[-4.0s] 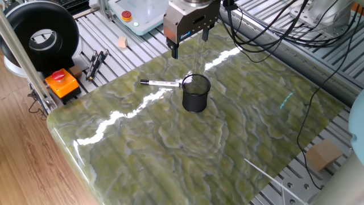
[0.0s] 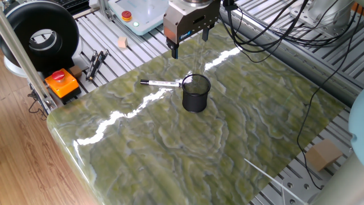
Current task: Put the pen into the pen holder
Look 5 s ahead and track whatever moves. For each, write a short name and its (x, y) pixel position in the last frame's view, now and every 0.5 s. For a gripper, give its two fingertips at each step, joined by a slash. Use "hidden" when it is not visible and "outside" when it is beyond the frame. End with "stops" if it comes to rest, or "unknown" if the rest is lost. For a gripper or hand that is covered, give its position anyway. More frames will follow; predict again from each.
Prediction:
gripper: (176, 57)/(205, 41) (176, 57)/(205, 41) (182, 47)/(183, 46) (174, 44)/(176, 43) (171, 43)/(172, 42) (178, 44)/(179, 43) (183, 48)/(184, 46) (187, 51)/(188, 49) (192, 48)/(193, 47) (185, 47)/(187, 45) (183, 47)/(184, 46)

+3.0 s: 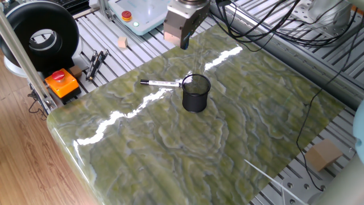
gripper: (184, 48)/(185, 47) (187, 51)/(188, 49) (192, 48)/(193, 46) (185, 47)/(186, 45) (183, 48)/(184, 46) (178, 50)/(180, 49) (177, 51)/(178, 50) (177, 48)/(179, 47) (167, 43)/(169, 41) (147, 35)/(149, 34) (145, 46)/(147, 44)

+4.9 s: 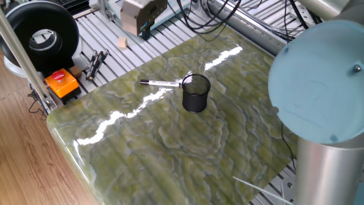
gripper: (145, 40)/(147, 39) (148, 52)/(150, 51) (152, 50)/(153, 49) (148, 46)/(149, 45) (144, 41)/(146, 40) (142, 43)/(143, 42) (141, 46)/(142, 45) (139, 59)/(140, 57) (152, 72)/(153, 70) (152, 76)/(154, 72) (148, 79)/(150, 76)

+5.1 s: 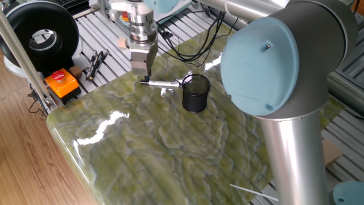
gripper: (146, 80)/(148, 76) (145, 81)/(147, 77) (146, 83)/(147, 79) (146, 82)/(147, 78) (143, 85)/(145, 77) (143, 87)/(145, 79) (147, 89)/(149, 81) (145, 88)/(147, 79) (147, 87)/(148, 83) stops

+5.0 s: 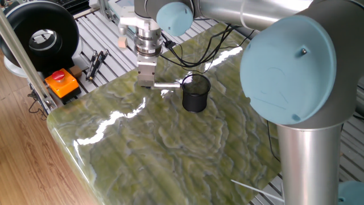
gripper: (147, 88)/(148, 83) (147, 86)/(148, 84) (149, 85)/(150, 84) (151, 85)/(152, 84) (150, 88)/(151, 83) (150, 89)/(151, 85) (153, 87)/(154, 83) (154, 86)/(155, 81) (159, 85)/(160, 80) (165, 86)/(166, 81) (162, 87)/(163, 83)

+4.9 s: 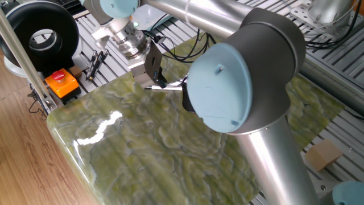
white marker pen with black cap: (163, 88) (163, 88) (163, 88) (163, 88) (163, 87) (163, 87) (163, 87) (162, 86) (161, 85) (158, 82) (147, 72)
gripper: (164, 87)/(165, 82) (160, 87)/(161, 83) (158, 87)/(159, 83) (159, 87)/(160, 82) (159, 88)/(160, 83) (158, 88)/(159, 84) (158, 86)/(158, 85) (158, 86)/(158, 84) (157, 85)/(158, 83) (153, 82)/(154, 81) (144, 72)/(145, 70)

